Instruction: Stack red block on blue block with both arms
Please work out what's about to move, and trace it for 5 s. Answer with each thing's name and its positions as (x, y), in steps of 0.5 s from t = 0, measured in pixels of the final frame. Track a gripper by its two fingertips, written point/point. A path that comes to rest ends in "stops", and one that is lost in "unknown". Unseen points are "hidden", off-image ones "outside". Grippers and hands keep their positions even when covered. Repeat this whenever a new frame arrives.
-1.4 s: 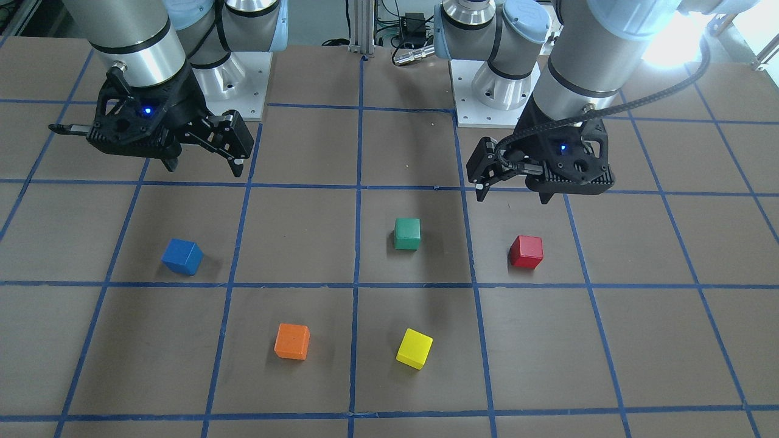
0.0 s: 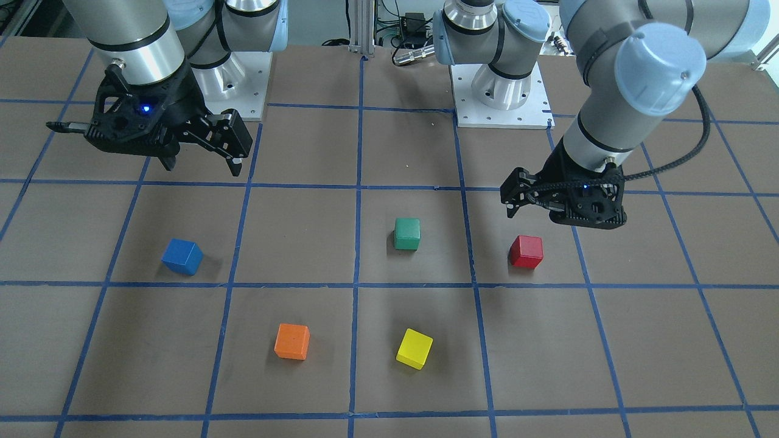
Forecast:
red block: (526, 252) (526, 252) (526, 252) (526, 253) (526, 258) (492, 260) (413, 255) (354, 248) (334, 252) (327, 254) (327, 254)
robot's left gripper: (566, 232)/(517, 227) (559, 248)/(514, 243) (553, 246)/(510, 241) (545, 245)/(506, 240) (550, 249)/(526, 247) (519, 255)/(492, 251) (427, 243)/(400, 240) (367, 238)/(342, 237) (348, 245)/(324, 243) (346, 250)/(318, 248) (361, 249)/(316, 246)

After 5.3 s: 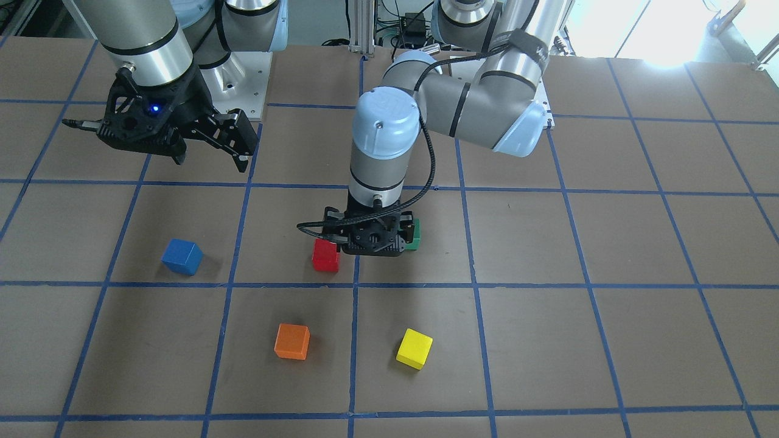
red block: (326, 254) (326, 254) (326, 254) (326, 254) (326, 254) (326, 254) (324, 254) (271, 250) (218, 245) (199, 243) (185, 241)
robot's left gripper: (391, 252)/(344, 251) (473, 229)/(419, 228) (536, 194)/(477, 191) (538, 190)/(481, 187) stops
robot's right gripper: (243, 166)/(186, 159) (259, 180)/(206, 173) (297, 210)/(250, 202) (323, 234)/(279, 225) (335, 252)/(293, 243) (344, 251)/(303, 244) (340, 254)/(307, 249) (321, 251)/(295, 248) (238, 241)/(210, 239) (185, 239)/(157, 238) (183, 236)/(154, 235)

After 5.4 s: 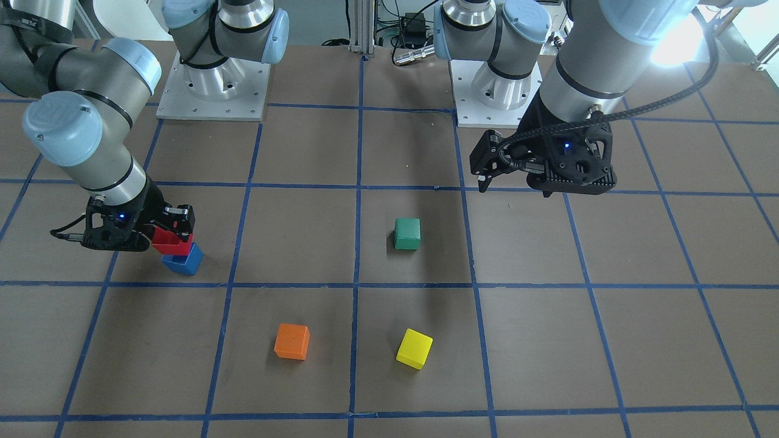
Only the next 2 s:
robot's right gripper: (185, 237)/(158, 236) (183, 247)/(155, 246) (189, 244)/(145, 242) (175, 229)/(121, 226) (195, 189)/(135, 185)

